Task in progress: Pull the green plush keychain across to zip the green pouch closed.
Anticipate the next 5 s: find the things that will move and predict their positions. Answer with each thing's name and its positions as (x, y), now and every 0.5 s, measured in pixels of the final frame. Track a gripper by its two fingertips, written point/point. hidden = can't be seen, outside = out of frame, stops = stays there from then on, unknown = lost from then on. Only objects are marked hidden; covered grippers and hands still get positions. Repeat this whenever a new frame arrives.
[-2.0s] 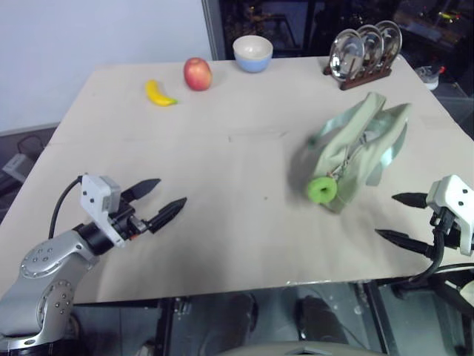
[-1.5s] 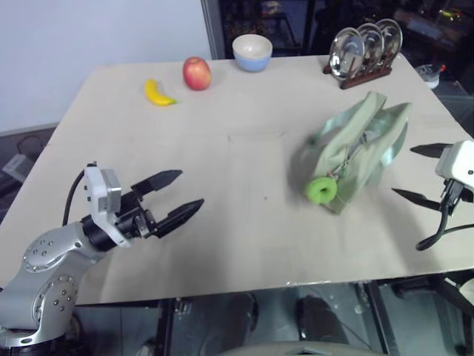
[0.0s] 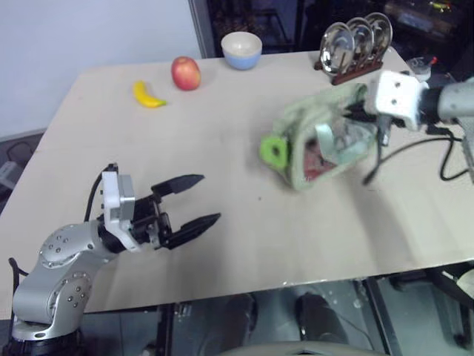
green zippered pouch: (326, 136) (261, 128) (237, 136) (235, 138) (234, 137) (233, 138) (233, 138) (232, 137) (229, 138) (222, 142) (230, 137)
green plush keychain: (274, 151) (208, 117) (173, 129) (174, 135) (169, 127) (166, 130) (171, 122) (182, 99) (197, 93) (201, 111) (207, 110)
left gripper: (205, 177)/(221, 214) (183, 165)/(210, 191) (125, 155)/(160, 165) (147, 136)/(178, 158) (165, 139)/(174, 146) (169, 139)/(177, 150) (172, 124)/(178, 136) (175, 97)/(178, 107) (179, 89)/(182, 99) (156, 121)/(170, 137) (173, 151)/(188, 159)
right gripper: (344, 108)/(342, 115) (256, 105)/(253, 110) (232, 115)/(230, 119) (230, 121)/(228, 126) (230, 121)/(227, 126) (230, 121)/(227, 127) (229, 122)/(227, 127) (228, 123)/(226, 128) (226, 124)/(224, 130) (224, 126)/(222, 132) (228, 125)/(225, 131)

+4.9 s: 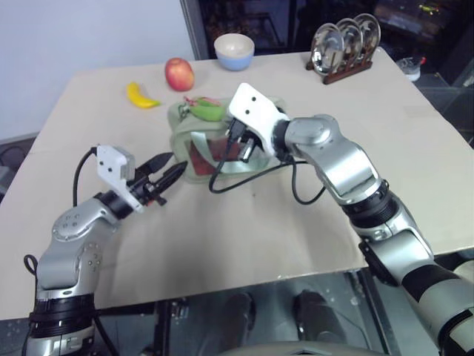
green zippered pouch: (230, 138) (232, 135) (231, 139) (233, 139) (234, 140) (233, 142) (233, 142) (225, 133) (222, 138) (219, 143) (227, 144)
green plush keychain: (207, 111) (210, 109) (209, 112) (210, 113) (207, 113) (204, 111) (204, 98) (252, 70) (272, 106) (293, 142) (296, 147)
left gripper: (173, 153)/(187, 161) (173, 145)/(188, 153) (171, 142)/(186, 149) (176, 148)/(190, 150) (176, 150)/(190, 150) (176, 152)/(189, 152) (177, 154)/(190, 154) (166, 154)/(179, 151) (163, 155)/(176, 153) (160, 156)/(173, 155) (165, 161)/(186, 170)
right gripper: (227, 125)/(225, 131) (229, 125)/(227, 131) (230, 126)/(228, 132) (234, 127)/(231, 134) (231, 108)/(221, 125) (205, 102)/(197, 120) (204, 102)/(201, 106) (253, 73)/(250, 76) (273, 110)/(270, 113) (293, 147)/(290, 150) (314, 144)/(299, 163)

